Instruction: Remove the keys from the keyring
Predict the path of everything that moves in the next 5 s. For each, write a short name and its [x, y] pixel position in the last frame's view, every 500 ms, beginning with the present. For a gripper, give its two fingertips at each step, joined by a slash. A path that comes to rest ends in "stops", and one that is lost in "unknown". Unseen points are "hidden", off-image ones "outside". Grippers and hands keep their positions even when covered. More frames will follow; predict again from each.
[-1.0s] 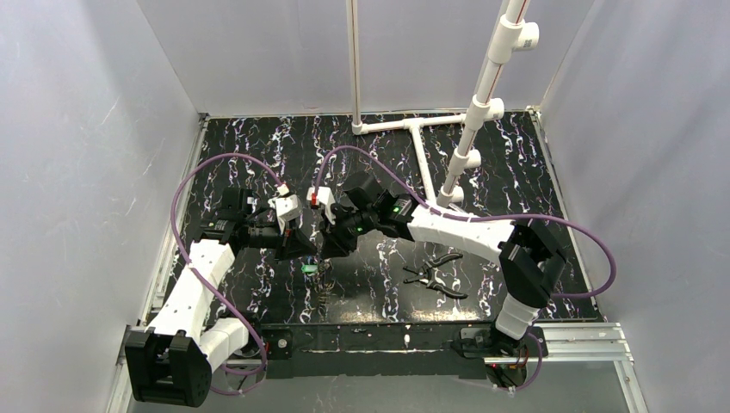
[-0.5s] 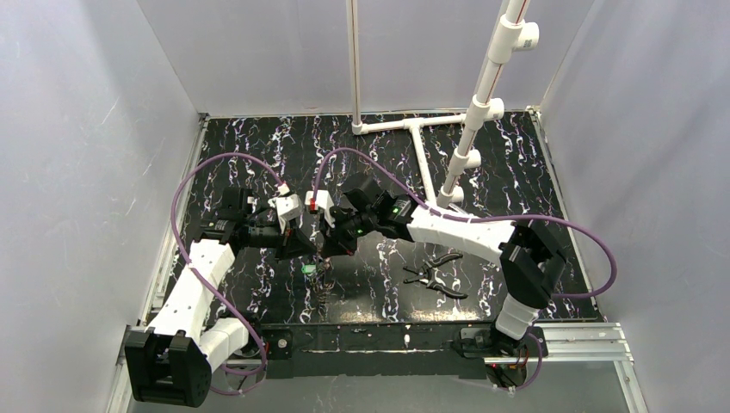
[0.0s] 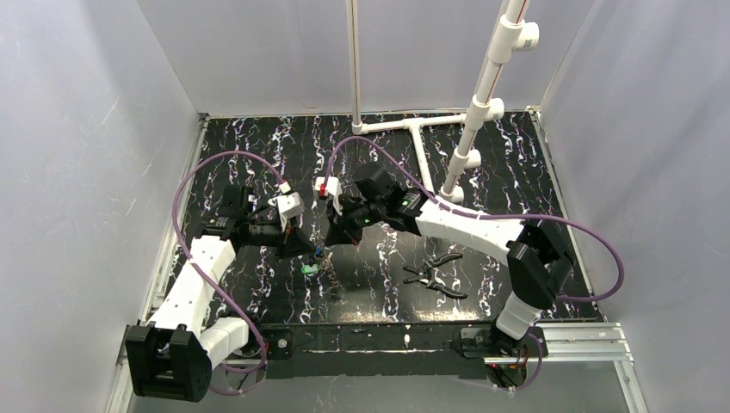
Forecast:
large metal keyring with green and blue keys: [324, 265] [325, 256] [351, 230] [354, 229] [357, 232] [357, 232] [351, 230] [346, 234] [347, 258] [351, 212] [358, 245]
small metal key: [316, 257] [314, 254] [293, 241] [277, 247] [270, 260] stops
left gripper: [313, 253]/[315, 250] [310, 251]/[313, 248] [290, 237]/[293, 234] [273, 246]/[277, 243] [266, 258]/[271, 256] [266, 262]/[274, 259] [265, 262]/[285, 256] [272, 257]/[299, 247] [274, 254]/[303, 244] [272, 243]/[301, 231] [270, 242]/[296, 231]
right gripper: [324, 243]/[327, 245] [328, 236]/[332, 240] [347, 211]/[350, 214] [353, 208]/[357, 212] [355, 212]/[359, 216] [355, 214]/[358, 218] [351, 214]/[354, 217] [344, 216]/[348, 219] [345, 241]/[348, 243] [347, 194]/[351, 198] [353, 253]/[358, 255]

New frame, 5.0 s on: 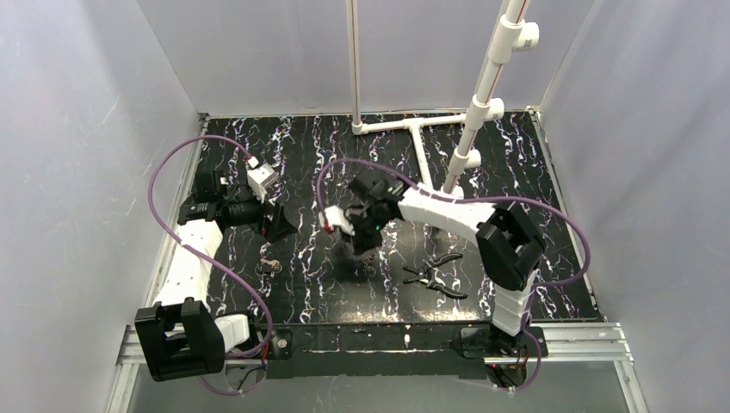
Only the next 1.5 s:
large metal keyring with green and blue keys: [358, 243] [357, 267] stops
left gripper: [270, 242]/[297, 230] [270, 251]/[295, 241] [269, 253]/[293, 244] [263, 222]/[285, 214]
right gripper: [354, 251]/[358, 253] [351, 279]/[360, 279] [356, 266]/[380, 264] [390, 243]/[417, 250]

